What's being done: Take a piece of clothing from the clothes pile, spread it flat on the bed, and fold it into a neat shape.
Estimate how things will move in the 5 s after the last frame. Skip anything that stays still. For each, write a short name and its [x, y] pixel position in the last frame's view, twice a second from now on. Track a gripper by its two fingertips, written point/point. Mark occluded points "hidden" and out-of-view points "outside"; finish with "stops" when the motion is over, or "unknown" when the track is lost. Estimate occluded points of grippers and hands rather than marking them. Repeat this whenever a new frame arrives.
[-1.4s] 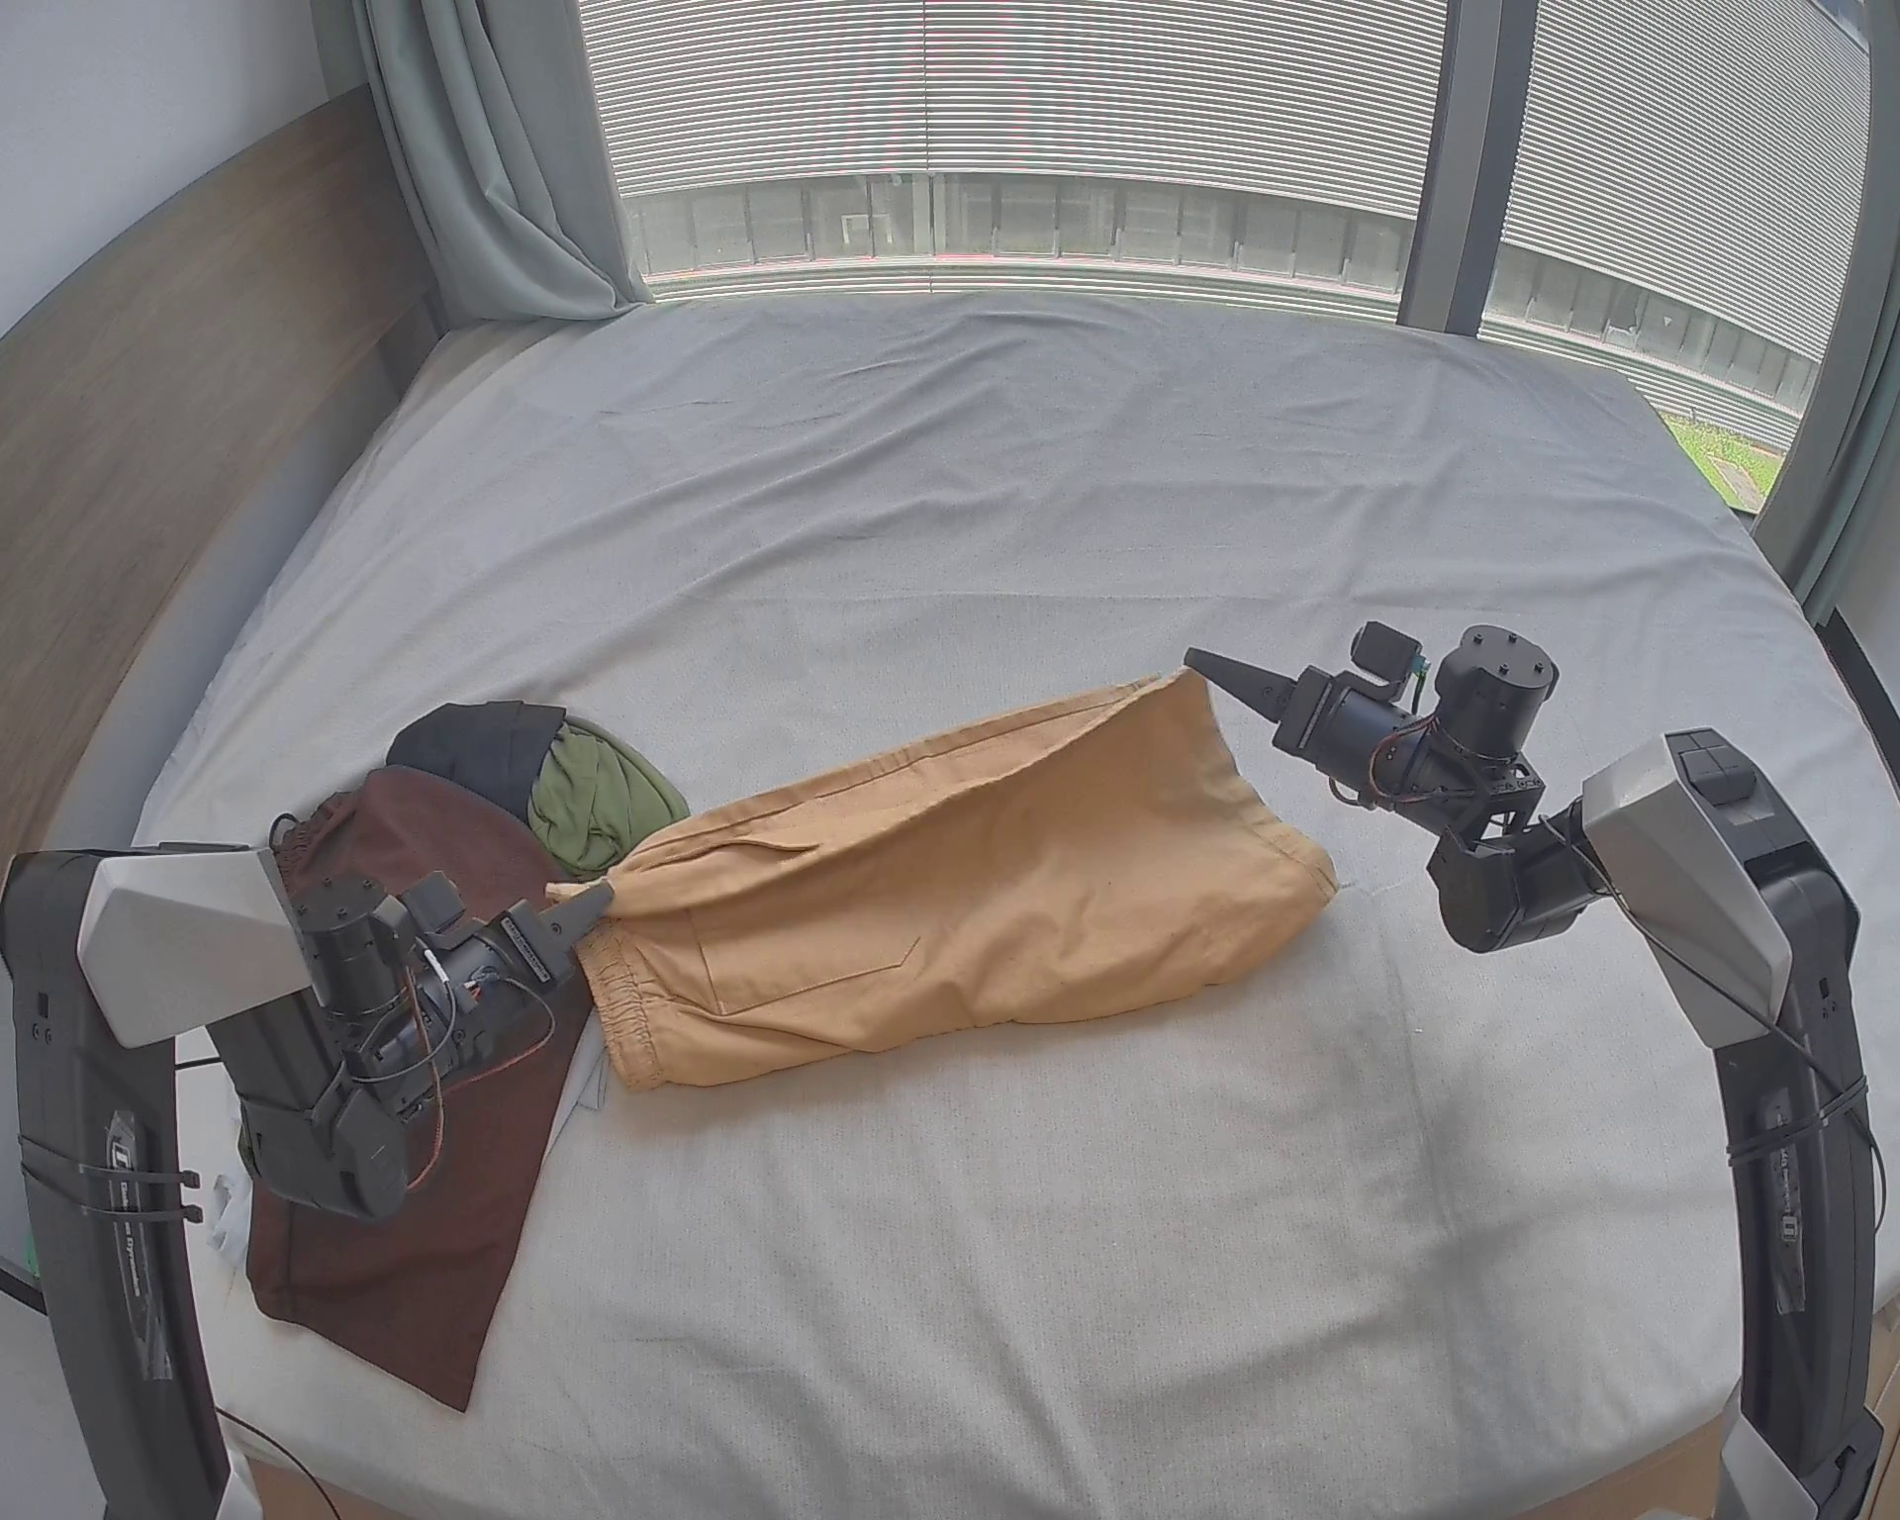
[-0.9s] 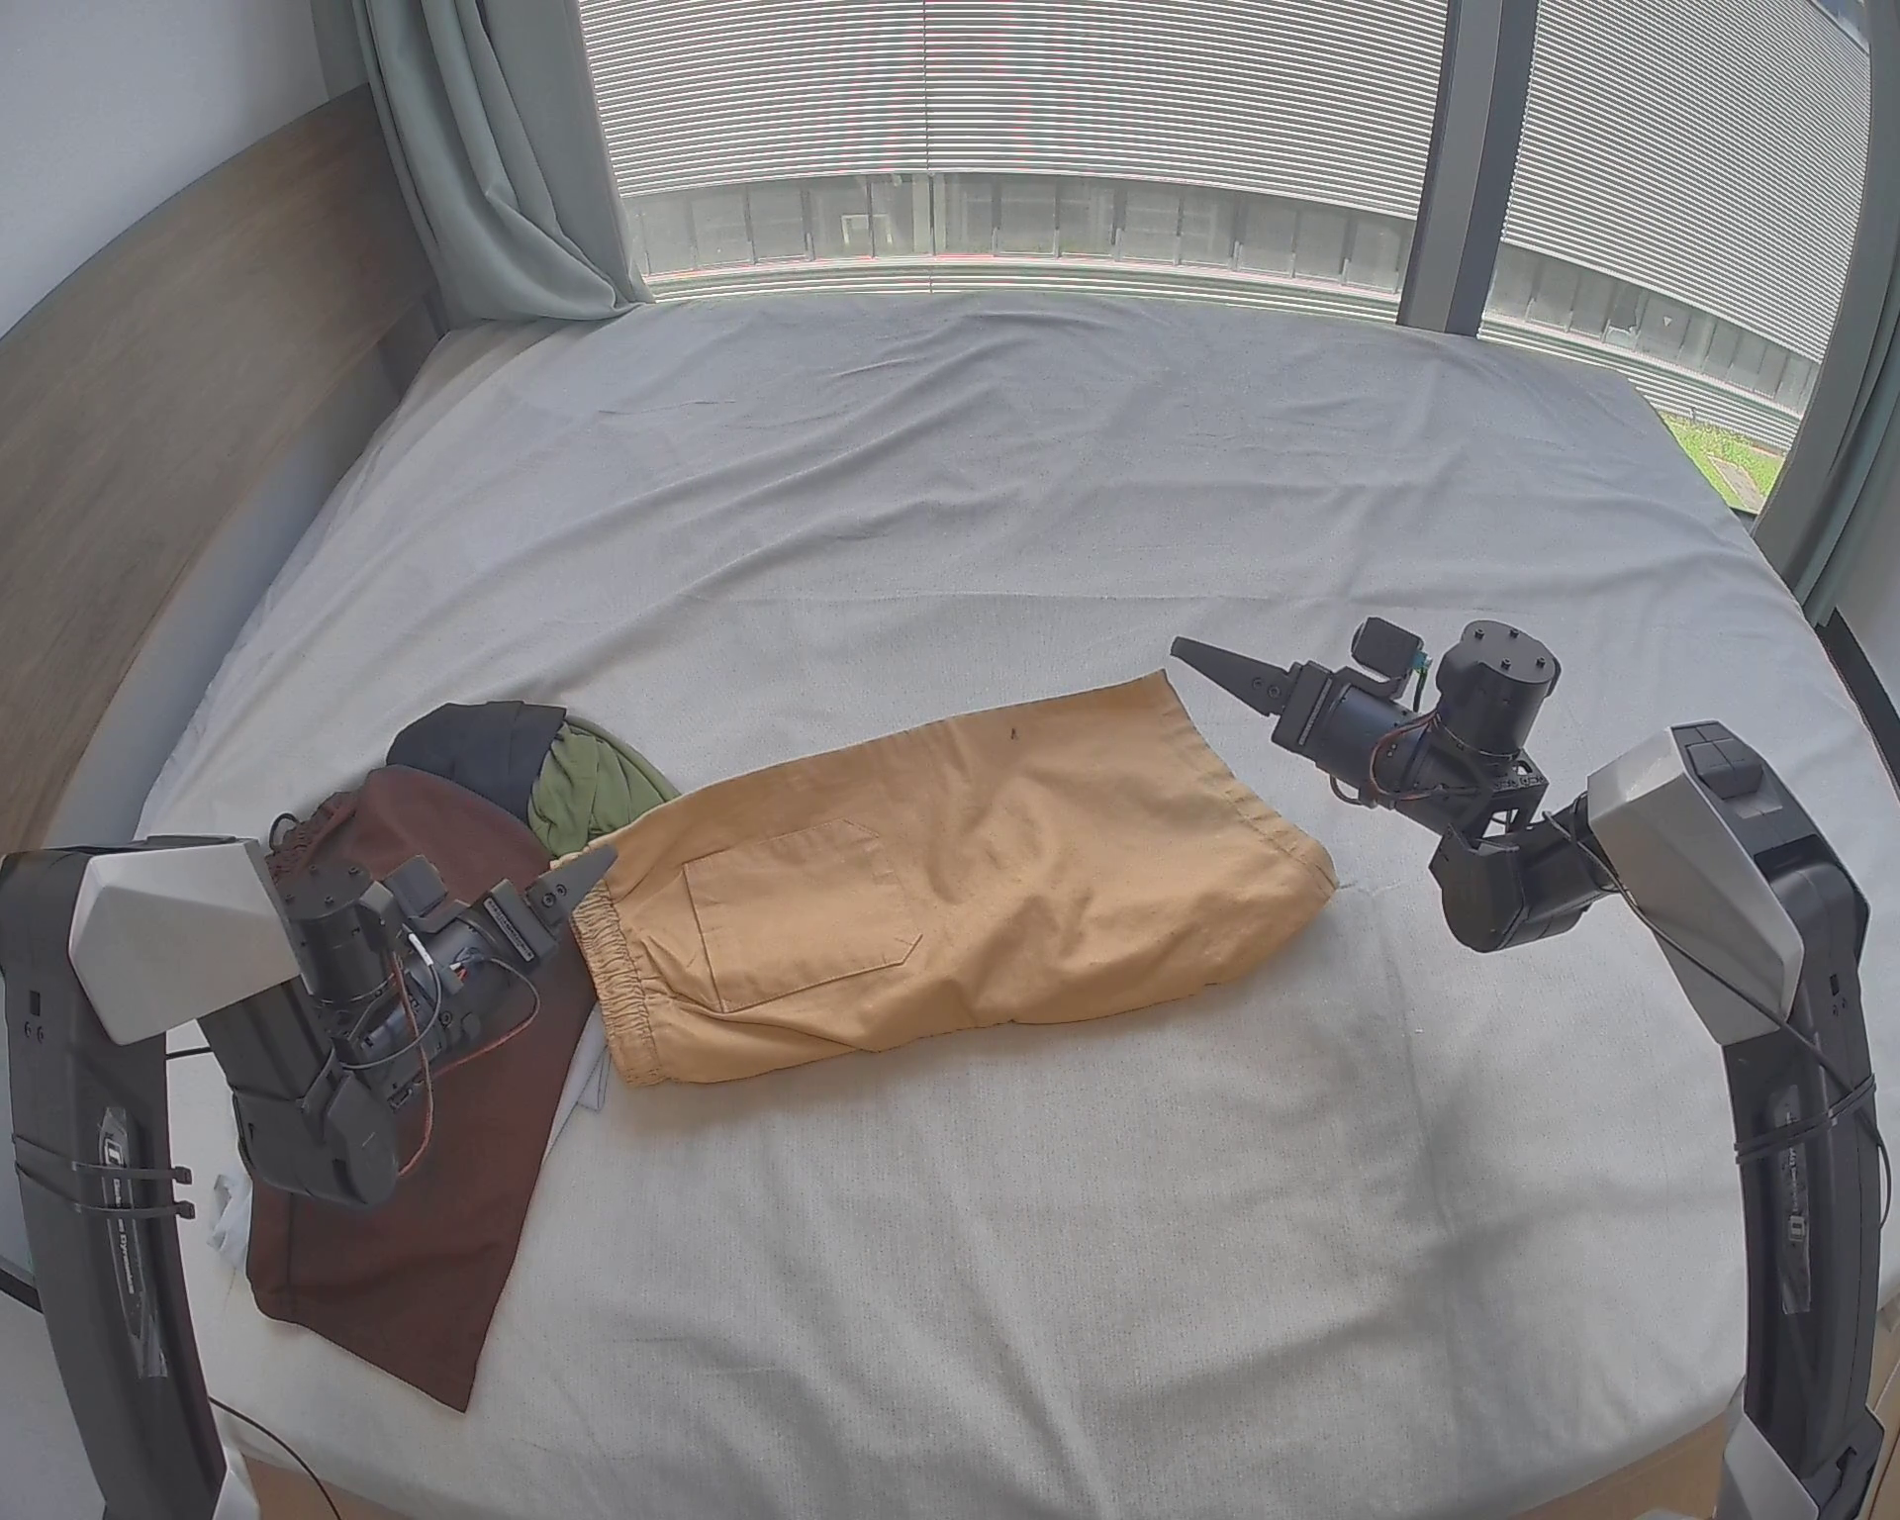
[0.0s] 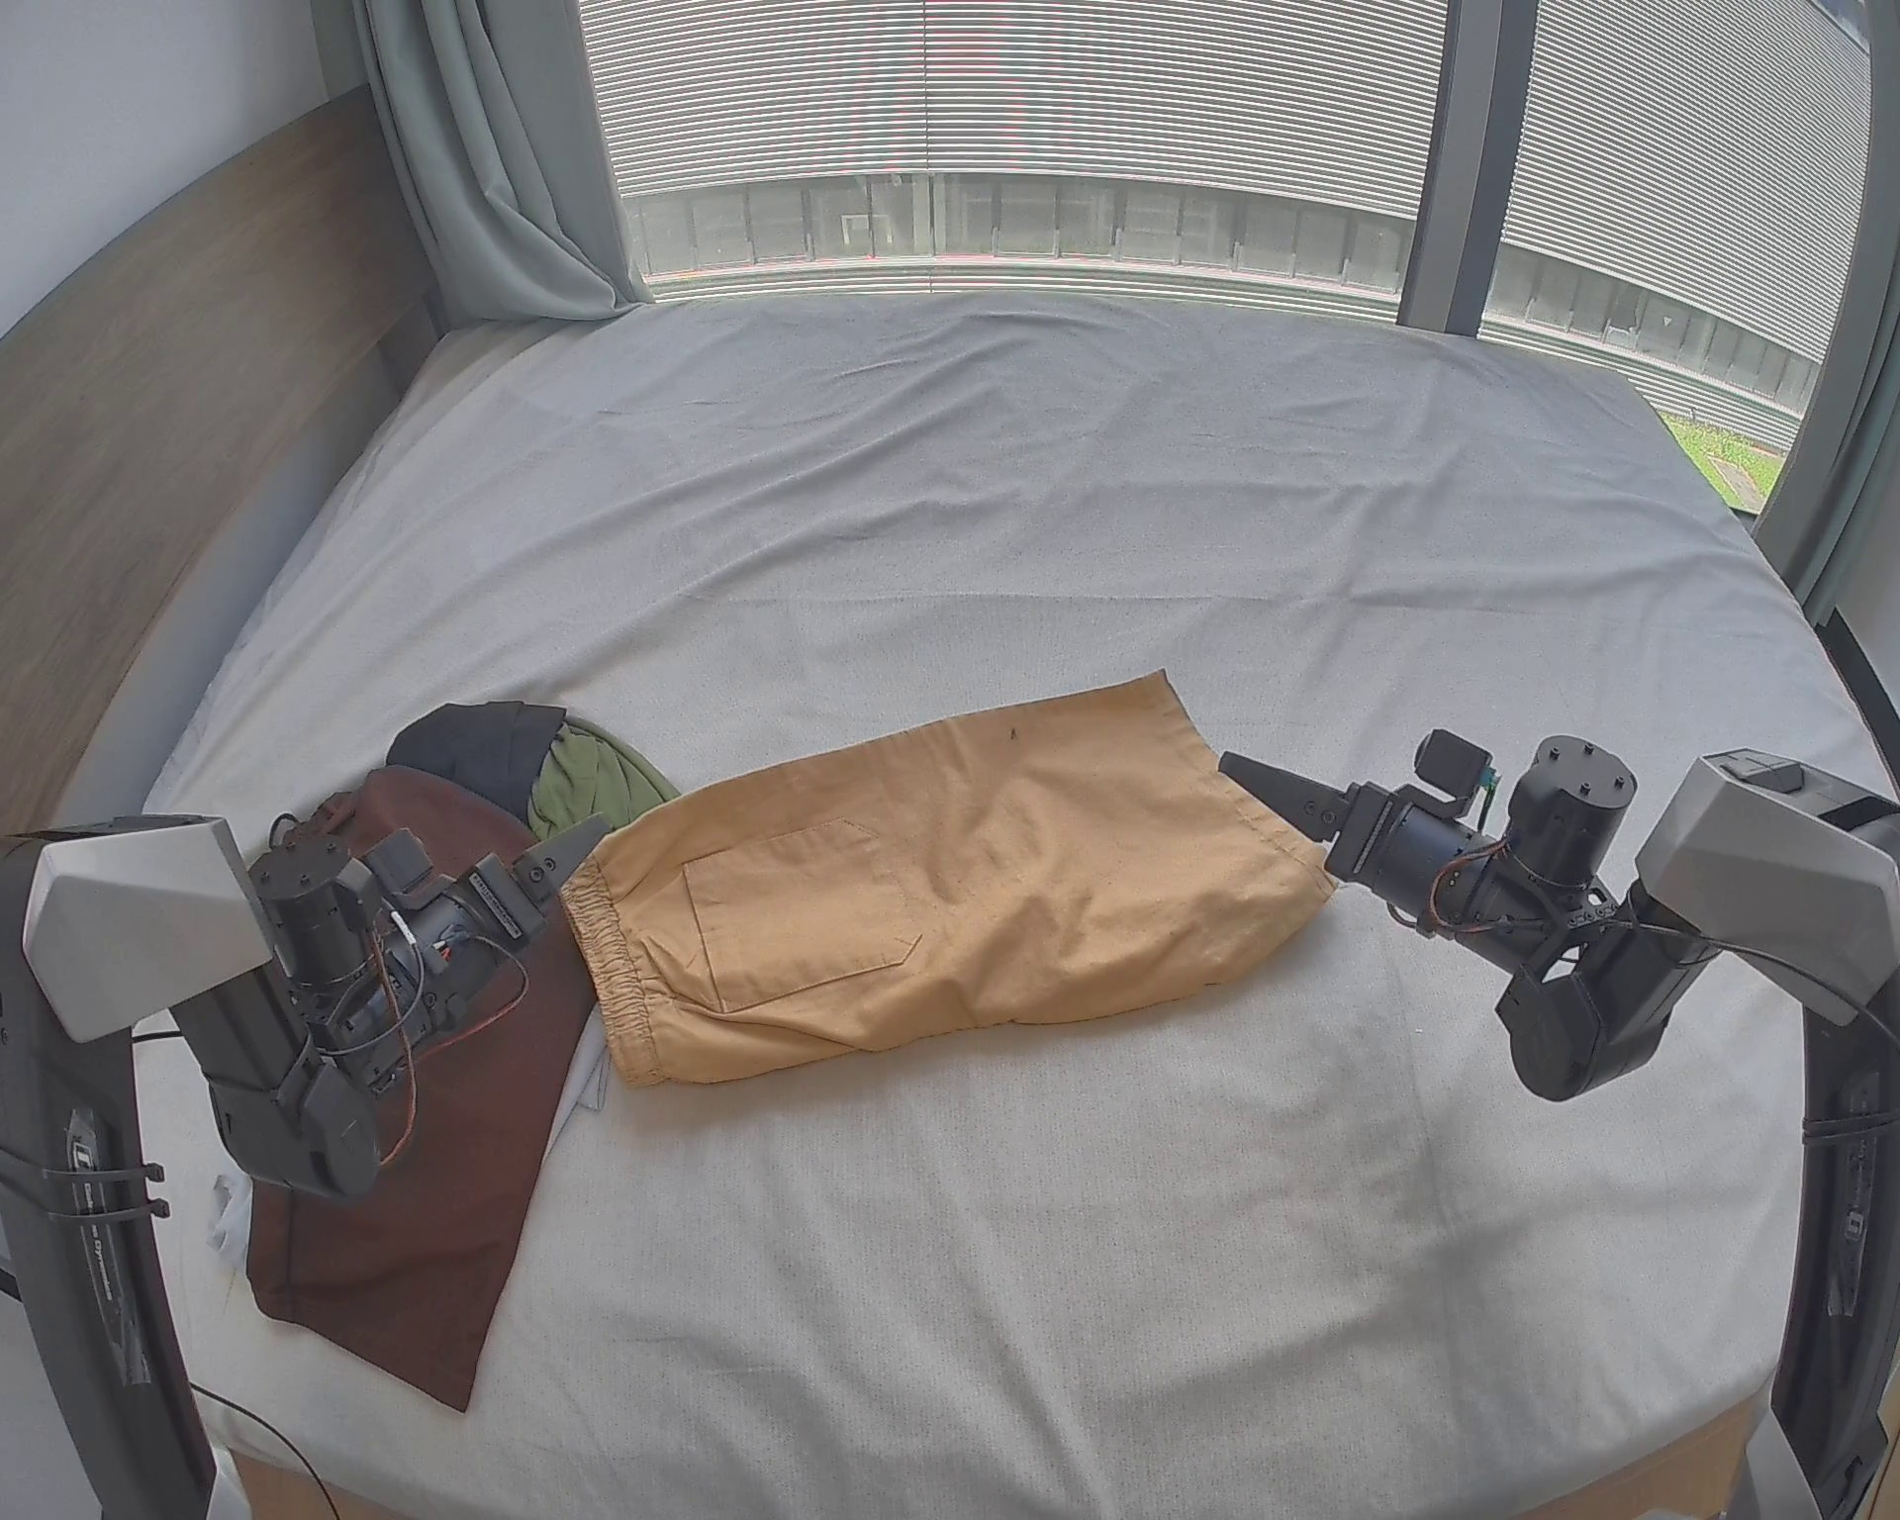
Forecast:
robot's left gripper: [539, 879]/[604, 828] [545, 870]/[611, 818] [573, 870]/[653, 835] [586, 881]/[667, 848] stops
robot's right gripper: [1228, 757]/[1279, 772] [1229, 796]/[1283, 811] [1212, 837]/[1270, 853] [1194, 881]/[1253, 895] [1185, 949]/[1247, 963] [1158, 983]/[1221, 995] [1119, 955]/[1187, 976] [1076, 928]/[1144, 955] [1063, 933]/[1130, 958] [1095, 958]/[1100, 959] [1118, 978]/[1122, 980]

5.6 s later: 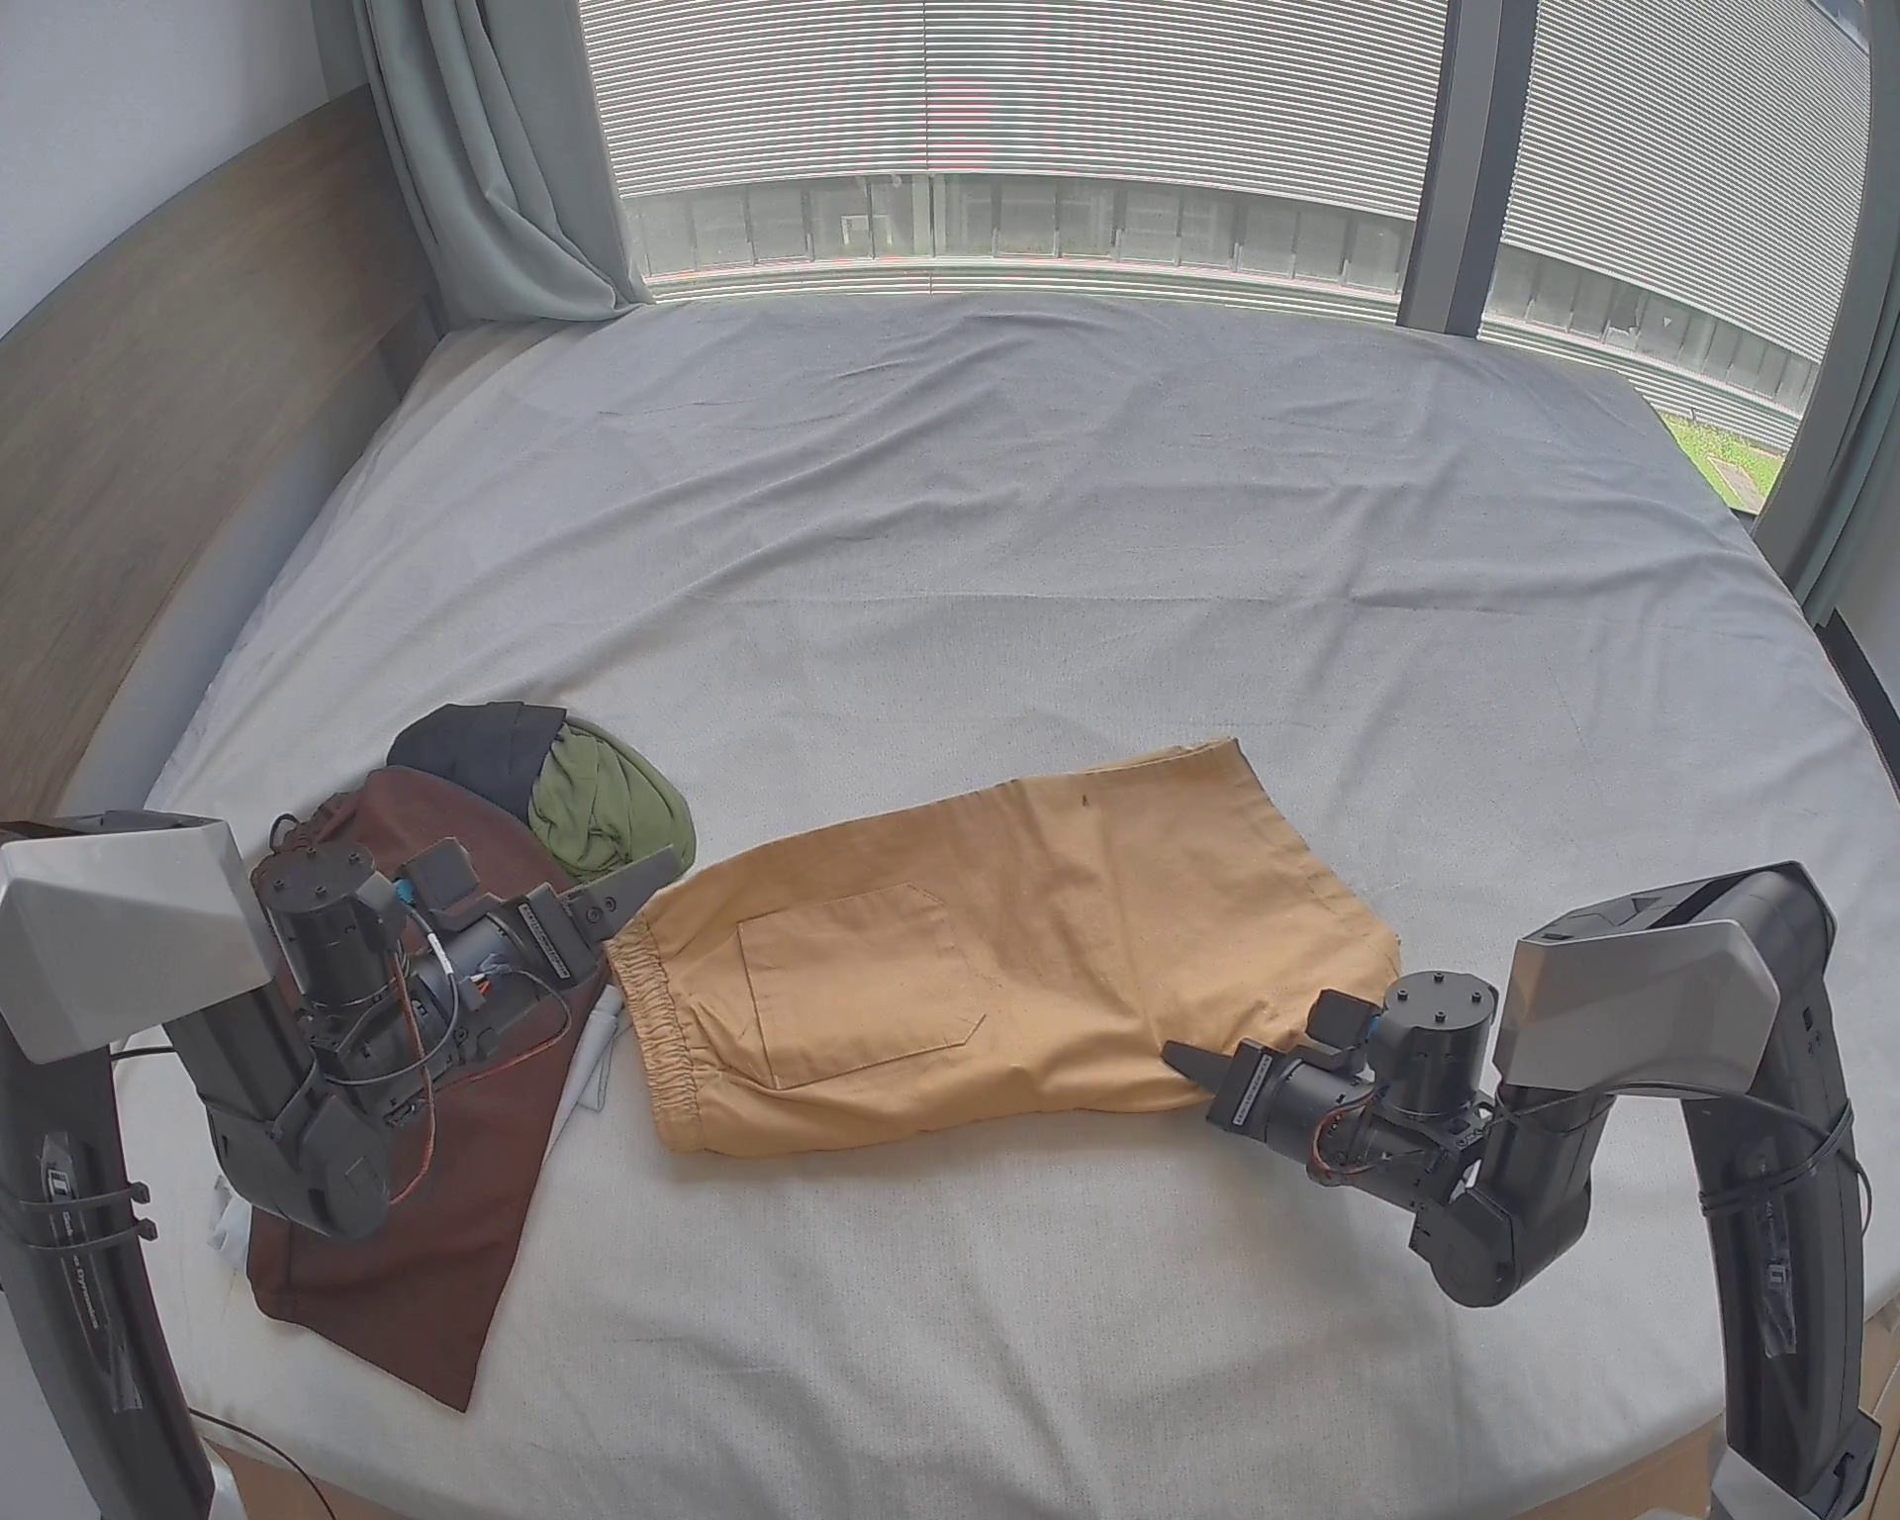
tan shorts: [1006, 962] [1029, 990] [1052, 1019] stops
robot's left gripper: [594, 893]/[675, 861] [602, 901]/[682, 871] [605, 906]/[686, 877] [613, 910]/[694, 883] [617, 916]/[699, 889] [613, 907]/[695, 879] [610, 905]/[692, 877] [611, 906]/[693, 878] [613, 899]/[694, 871] [610, 898]/[691, 870] [616, 926]/[696, 900]
robot's right gripper: [1169, 1042]/[1174, 1044] [1216, 1108]/[1221, 1109] [1222, 1127]/[1227, 1129] [1177, 1123]/[1262, 1137] [1160, 1192]/[1251, 1189] [1167, 1094]/[1254, 1098] [1186, 1150]/[1269, 1140] [1222, 1077]/[1301, 1082] [1236, 1088]/[1313, 1101] [1235, 1036]/[1310, 1044] [1223, 992]/[1283, 983]

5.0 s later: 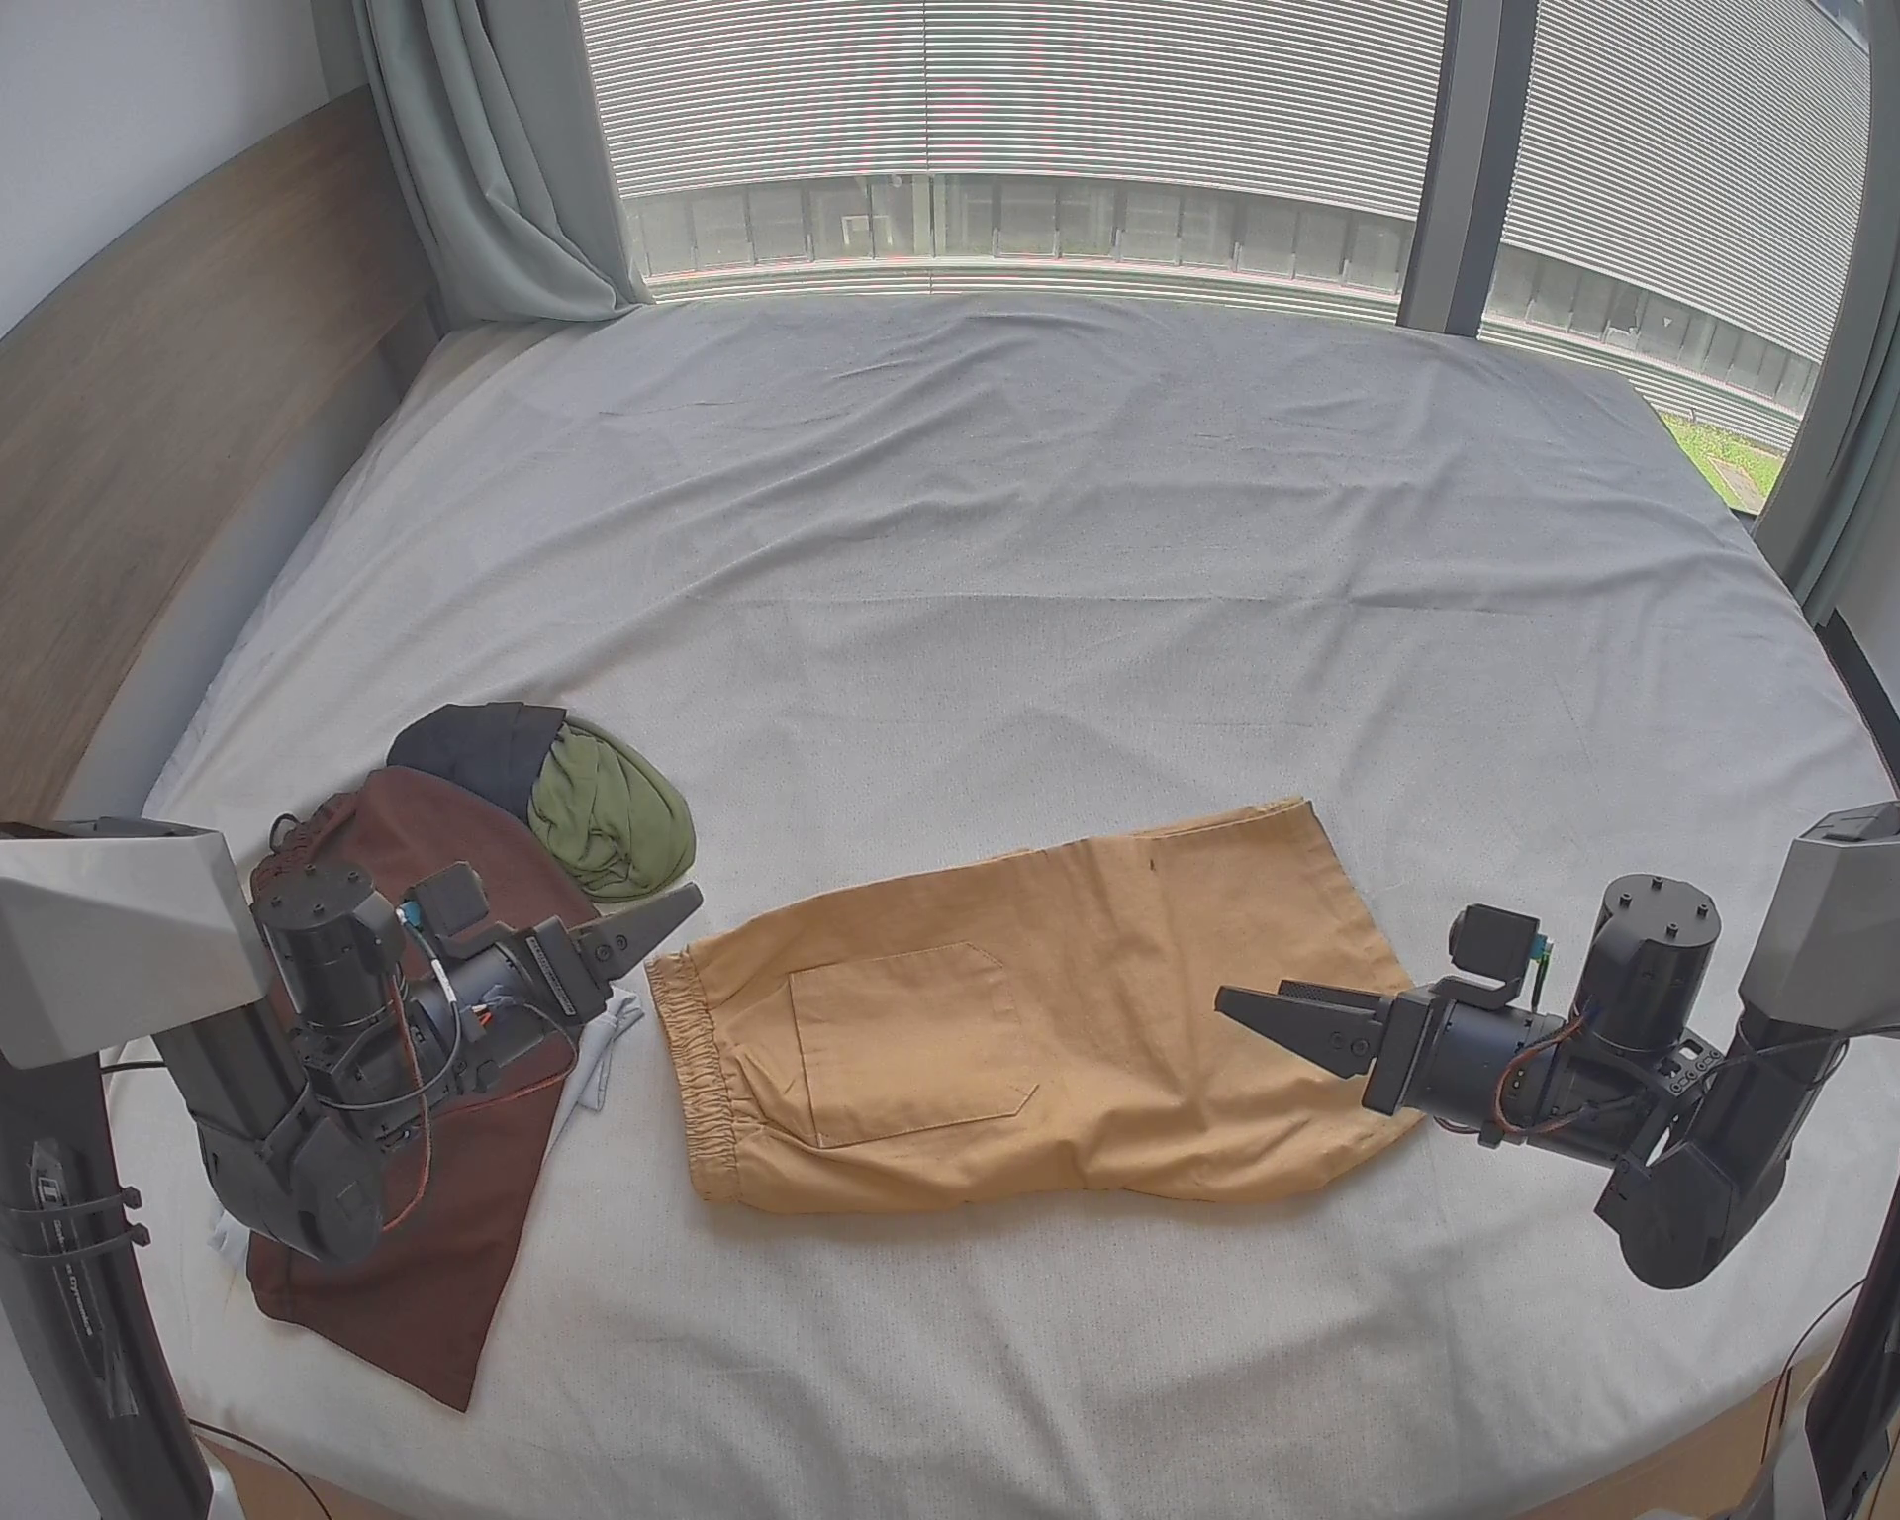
tan shorts: [1057, 1027] [1057, 1027] [1057, 1027] [1057, 1027] [1057, 1027] [1057, 1027] [1057, 1027] [1027, 1030] [988, 1025] [948, 1020] [926, 1018]
robot's left gripper: [616, 926]/[696, 900] [635, 983]/[709, 948] [652, 1046]/[727, 1012] [677, 1078]/[750, 1040] [715, 1085]/[780, 1031] [732, 1074]/[799, 1013] [761, 1061]/[770, 1054] [727, 1050]/[734, 1042] [687, 1014]/[694, 1006] [631, 989]/[635, 981] [604, 977]/[608, 969]
robot's right gripper: [1223, 992]/[1283, 983] [1227, 998]/[1287, 988] [1223, 1006]/[1284, 996] [1213, 1029]/[1278, 1012] [1204, 1041]/[1270, 1024] [1200, 1048]/[1266, 1029] stops

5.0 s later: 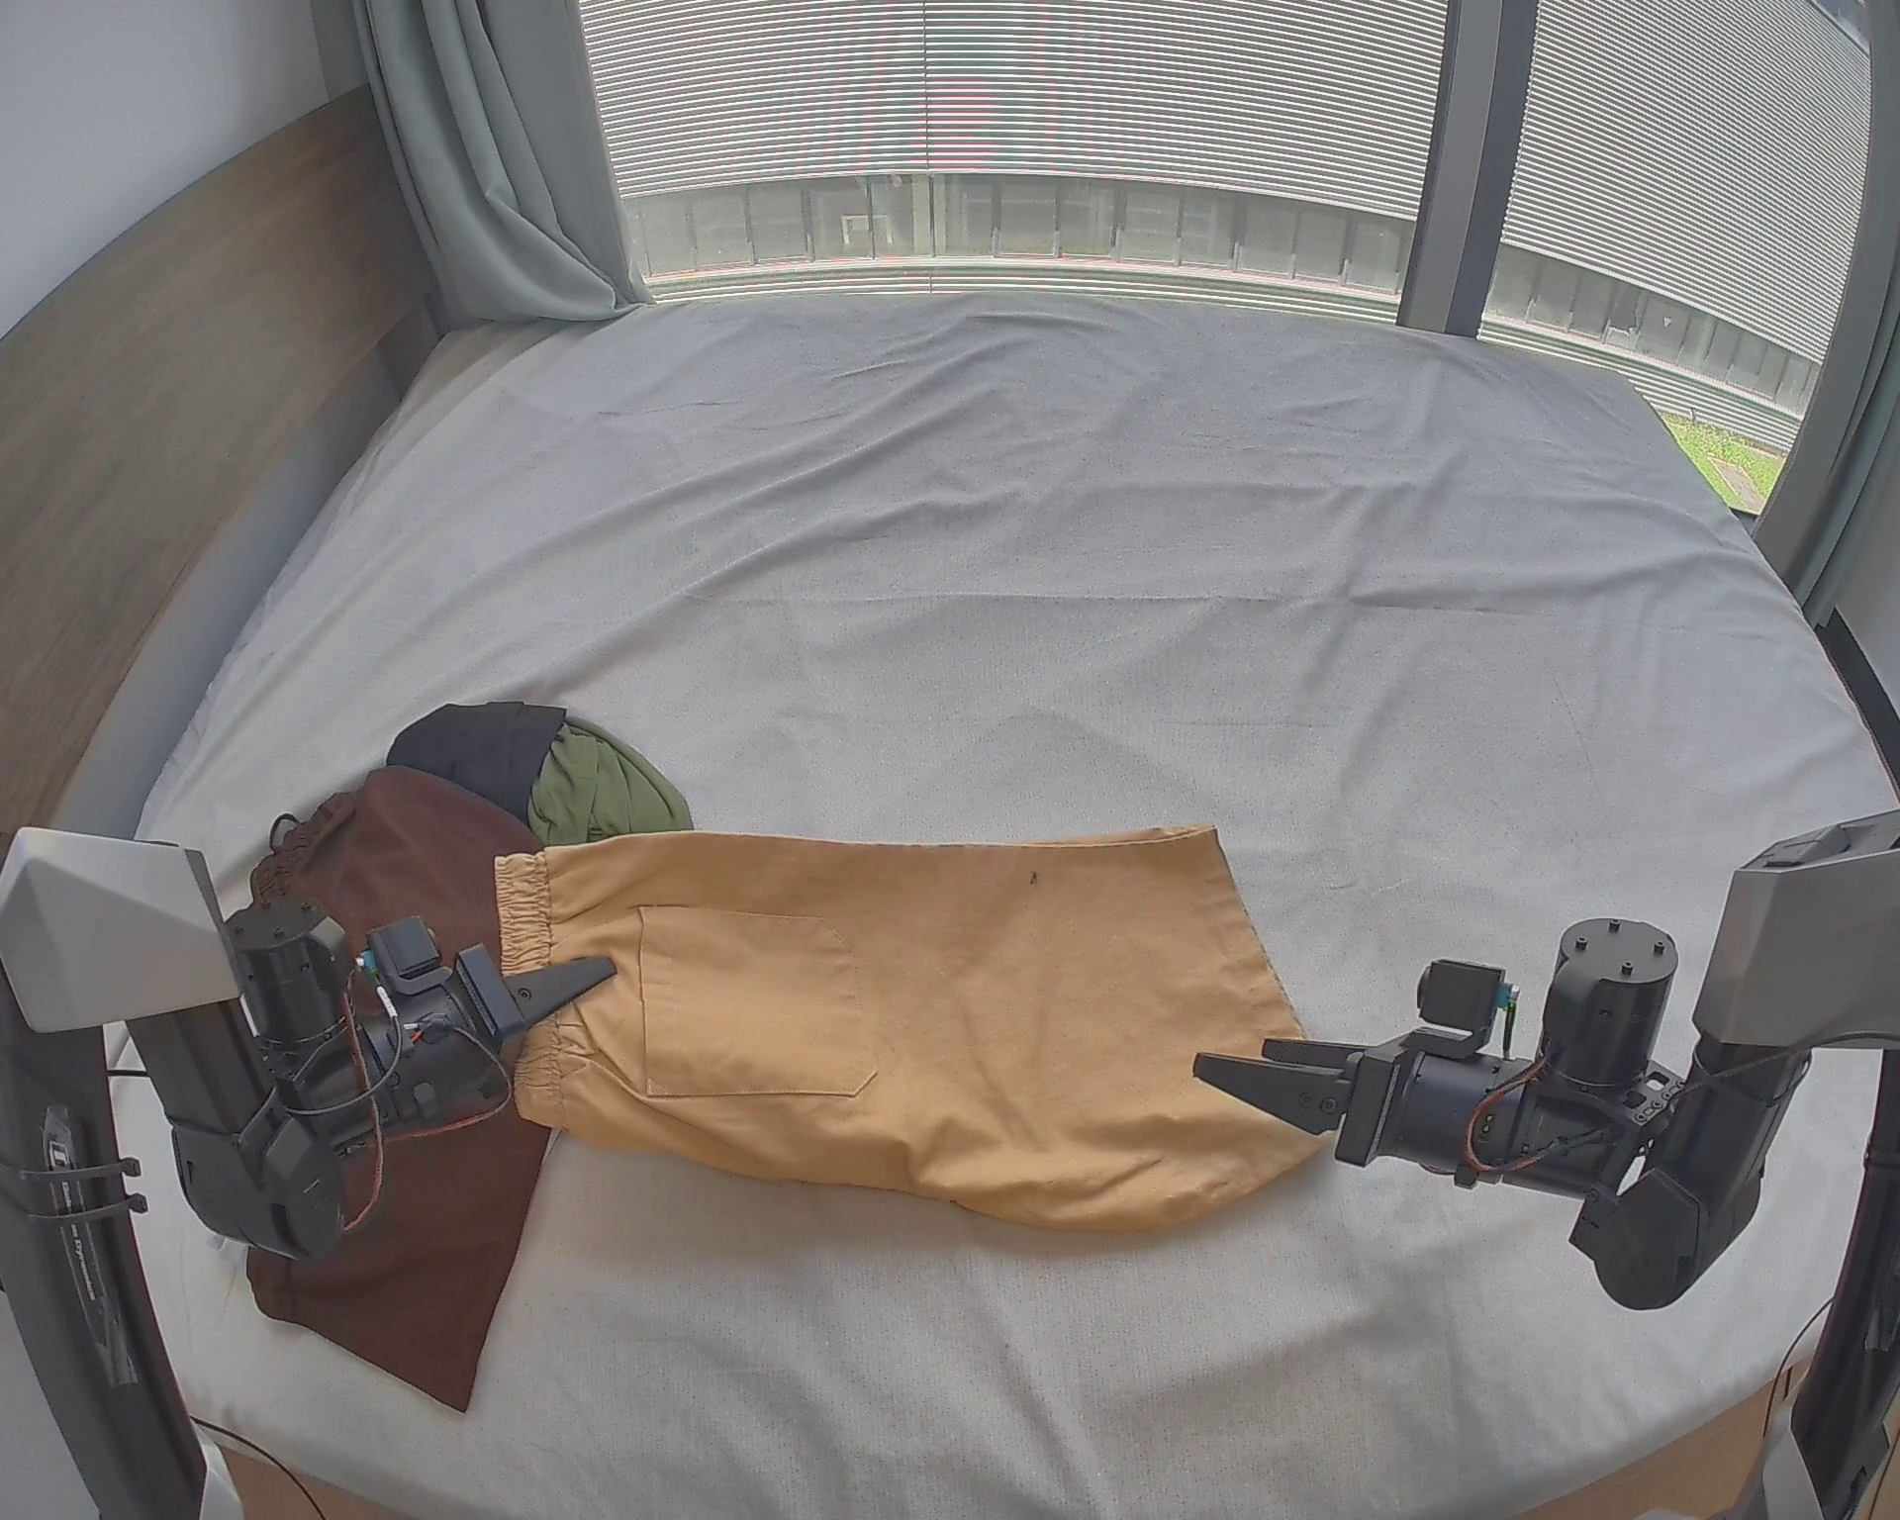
tan shorts: [926, 1018] [941, 1018] [958, 1015] [977, 1009] [1006, 1006] [1036, 1015] [1061, 1017] [1087, 1018] [1091, 1022] [1098, 1030] [1107, 1039]
robot's left gripper: [604, 977]/[608, 969] [655, 971]/[660, 963] [711, 950]/[717, 942] [762, 941]/[768, 933] [833, 943]/[839, 935] [904, 979]/[910, 972] [981, 952]/[987, 943] [1050, 976]/[1056, 968] [1078, 982]/[1085, 974] [1058, 991]/[1101, 939] [1011, 974]/[1066, 913]
robot's right gripper: [1200, 1058]/[1267, 1041] [1201, 1058]/[1267, 1041] [1200, 1057]/[1266, 1039] [1198, 1057]/[1265, 1039] [1198, 1054]/[1265, 1037] [1201, 1049]/[1267, 1032] [1205, 1031]/[1270, 1016] [1221, 976]/[1286, 967] [1227, 964]/[1292, 957] stops

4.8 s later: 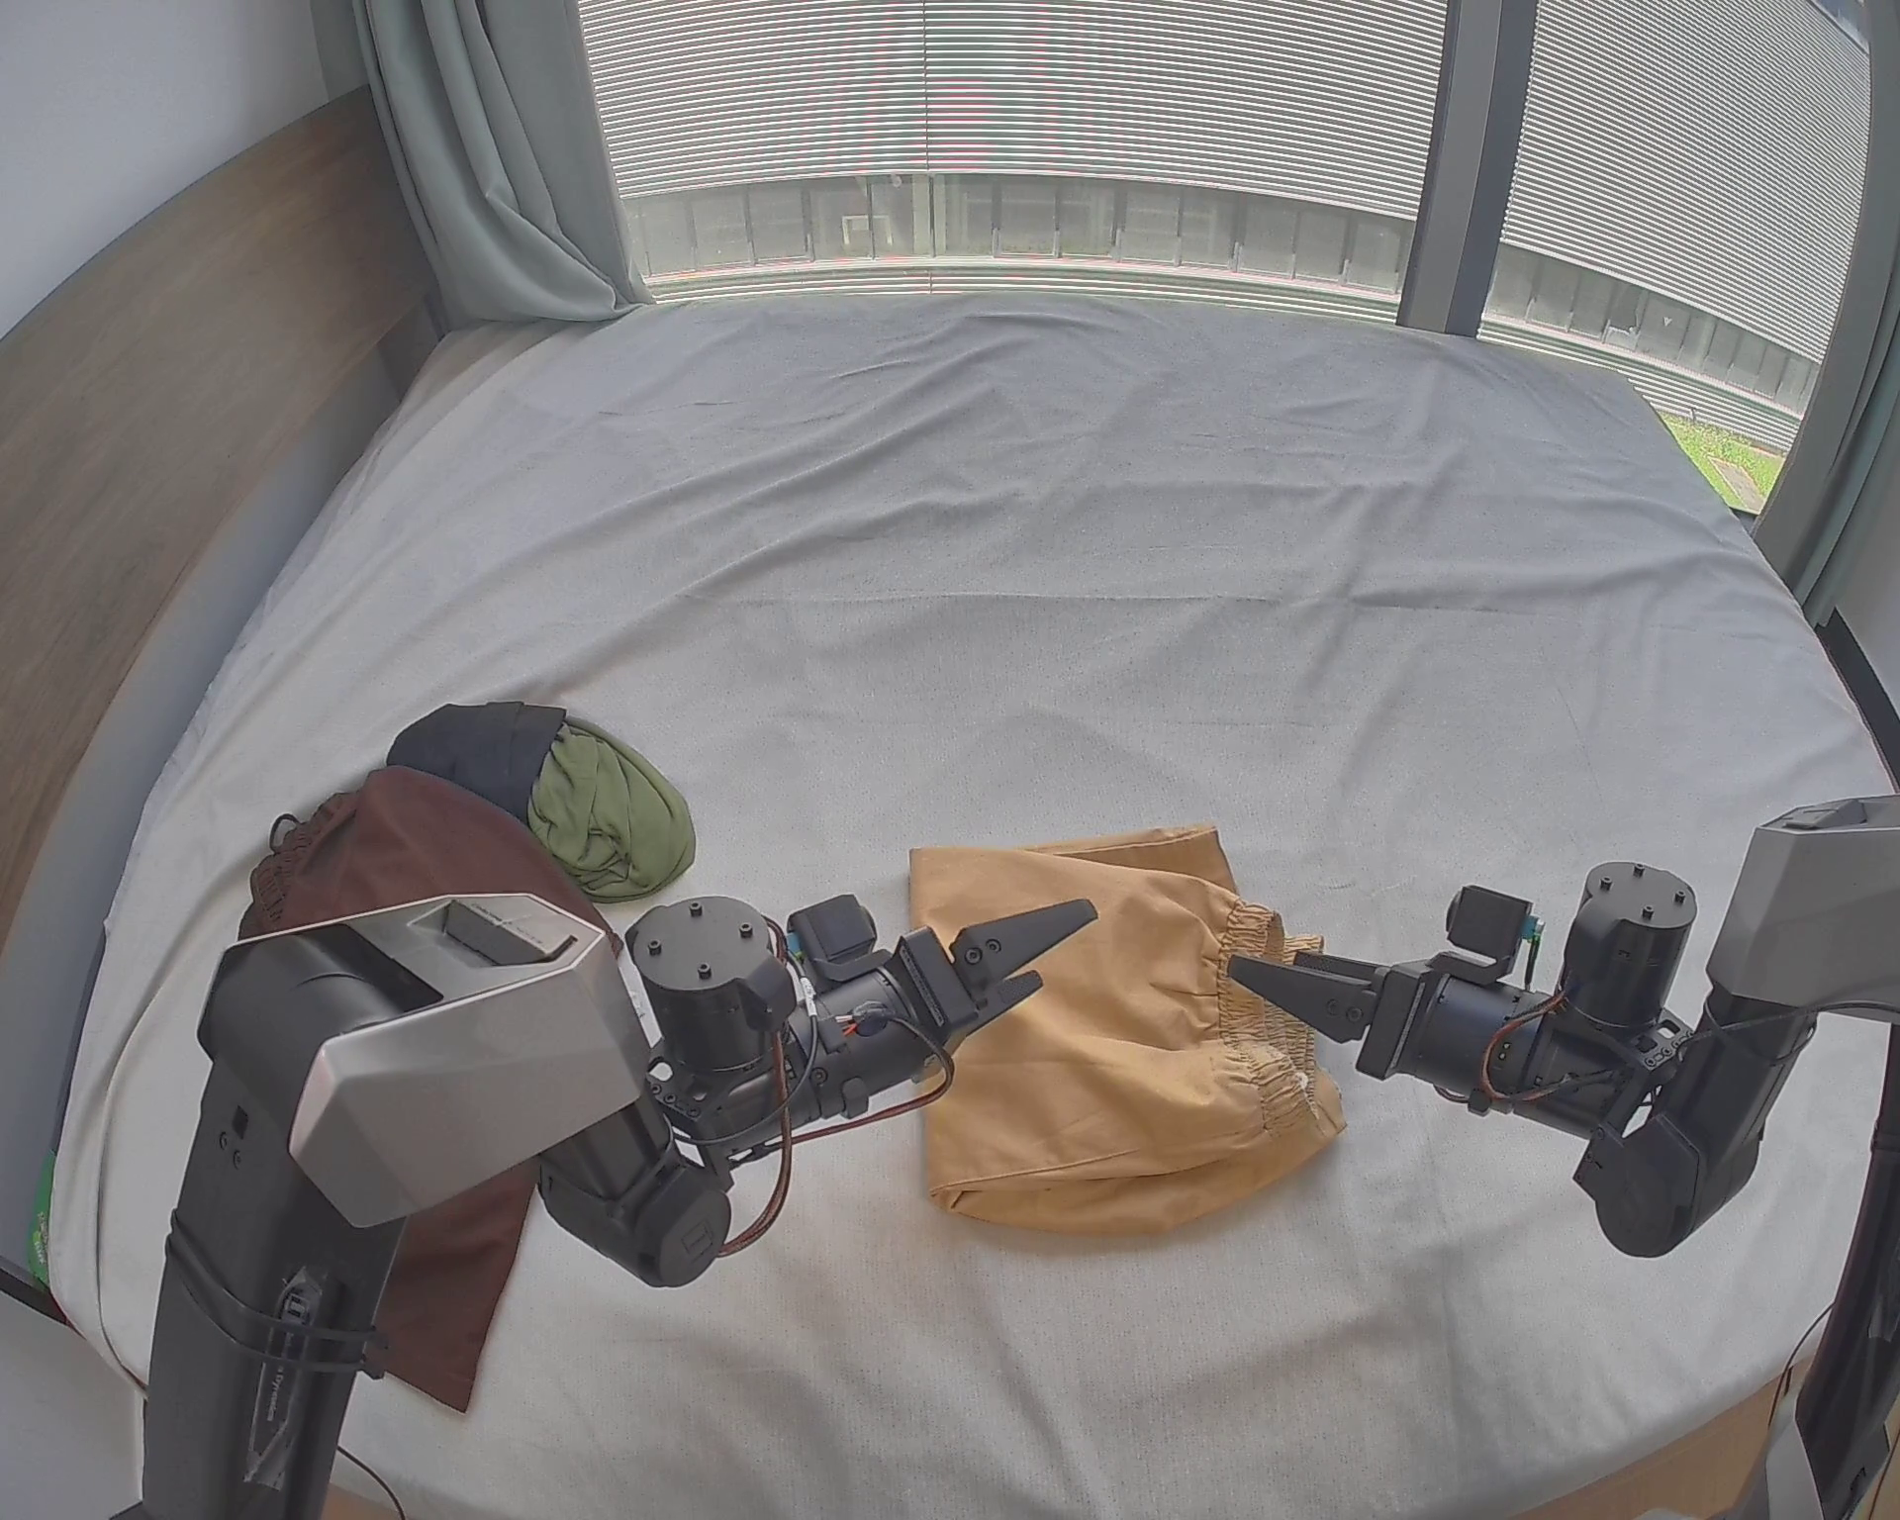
robot's left gripper: [1035, 979]/[1088, 916] [968, 960]/[1024, 902] [819, 972]/[884, 941] [732, 951]/[792, 931] [713, 965]/[796, 1014] [713, 973]/[797, 1023] stops
robot's right gripper: [1235, 959]/[1299, 953] [1220, 977]/[1286, 971] [1177, 1019]/[1249, 1013] [1173, 1024]/[1246, 1017] [1167, 1031]/[1241, 1024] [1171, 1100]/[1248, 1090] [1168, 1121]/[1247, 1106] [1213, 935]/[1289, 943] [1210, 939]/[1287, 949] [1207, 974]/[1285, 982] [1184, 981]/[1260, 987]

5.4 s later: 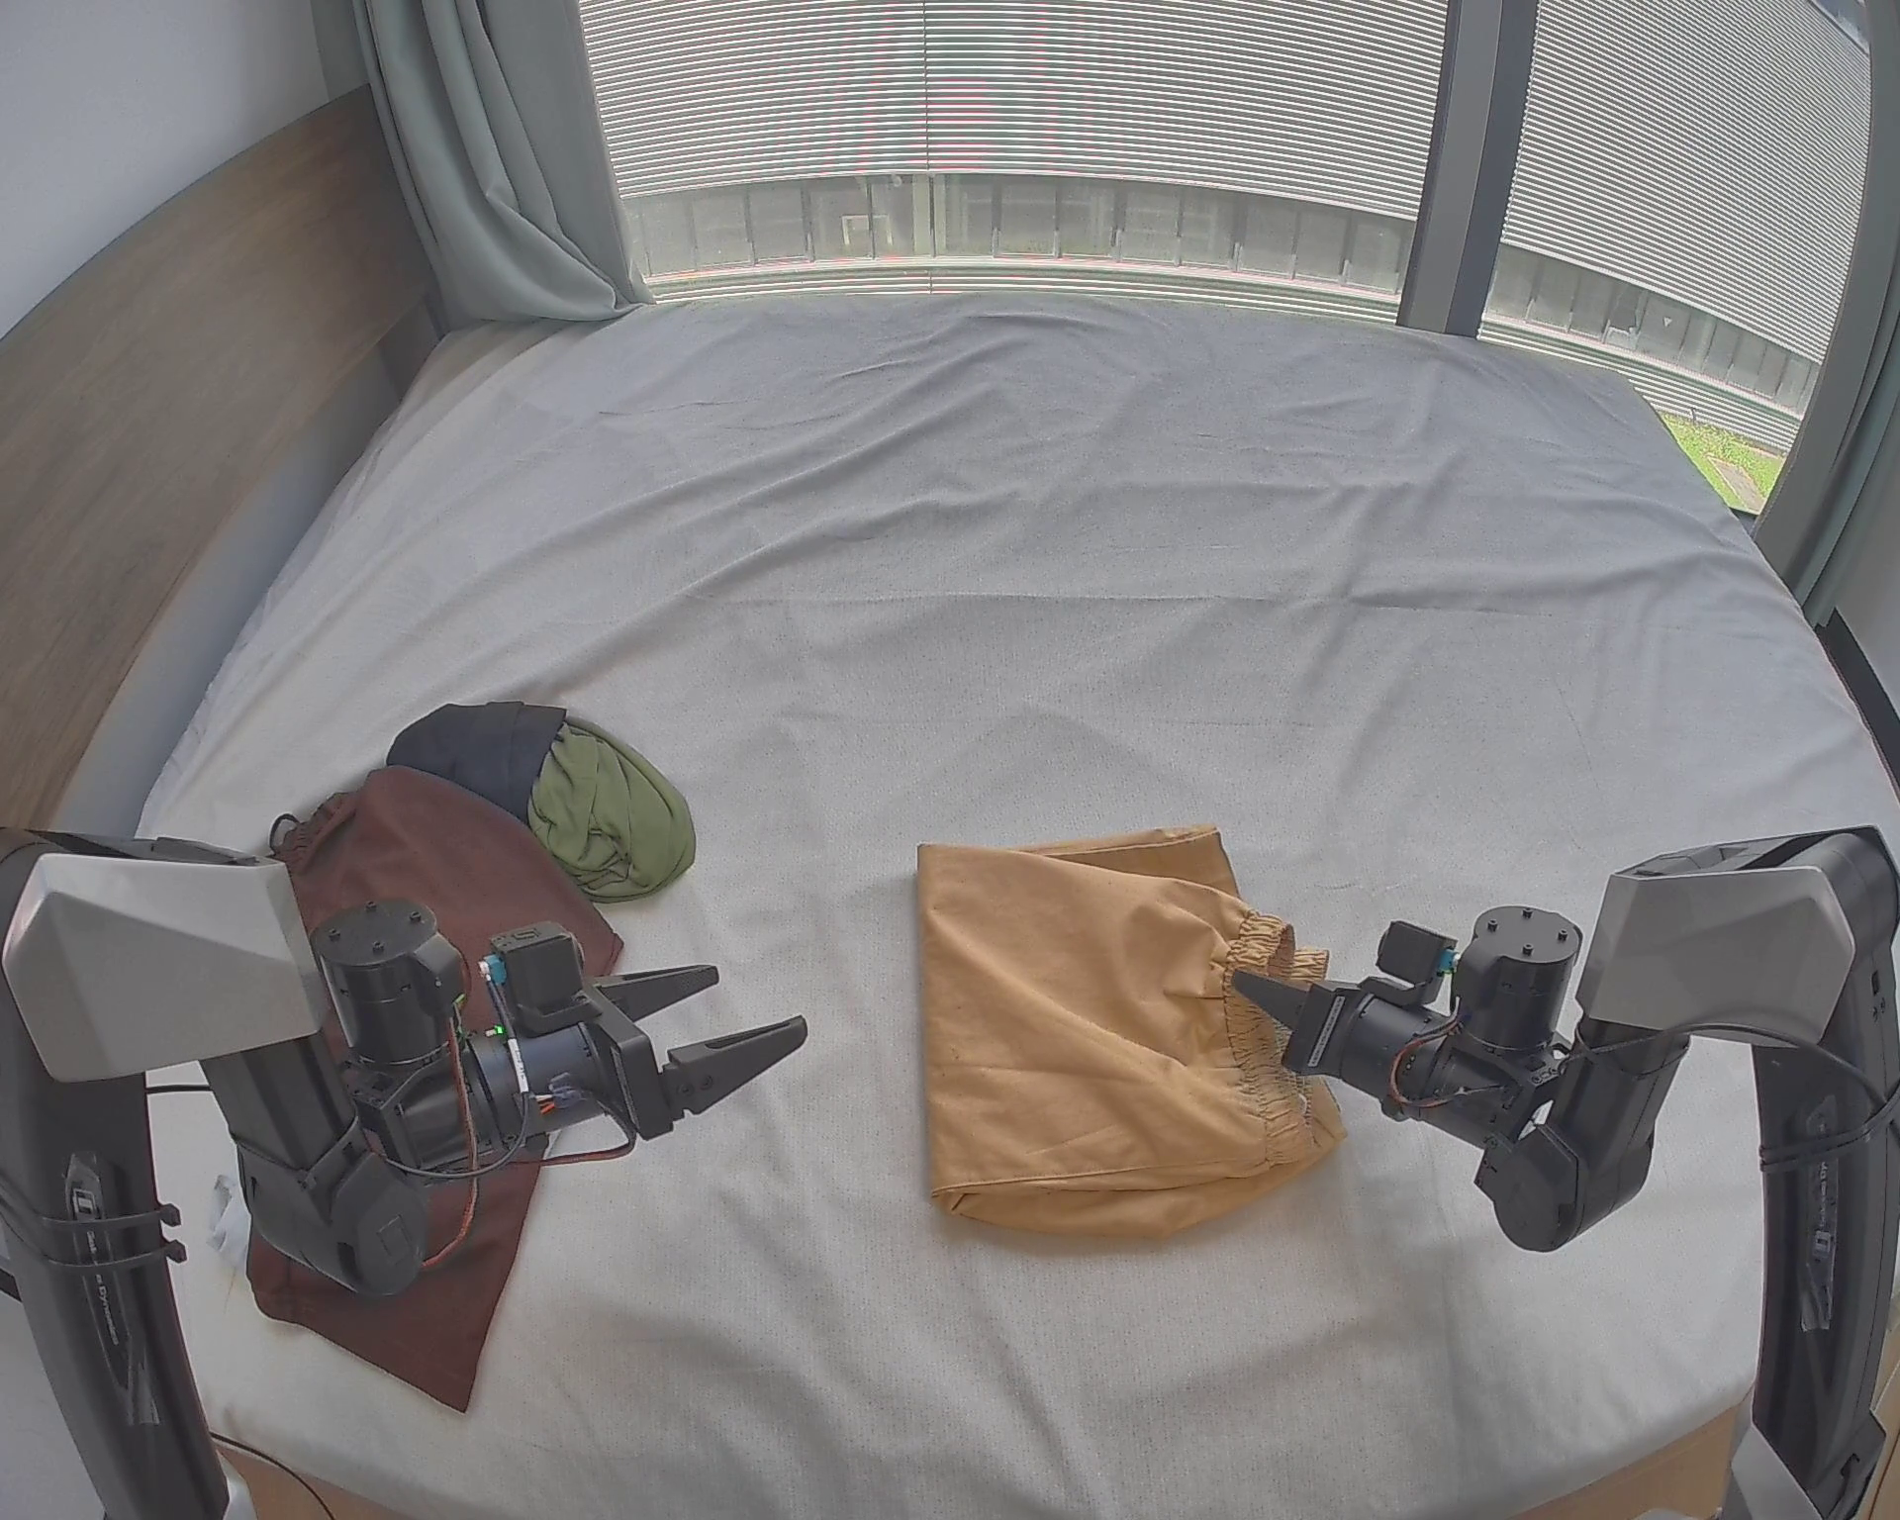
robot's right gripper: [1238, 971]/[1242, 971] [1269, 957]/[1273, 958] [1269, 954]/[1278, 955] [1249, 954]/[1330, 956] [1265, 1045]/[1350, 1035] [1259, 1089]/[1341, 1079] [1238, 1107]/[1316, 1106] [1197, 1091]/[1271, 1102] [1188, 1087]/[1263, 1098] [1185, 1089]/[1260, 1099] [1219, 1095]/[1230, 1096]

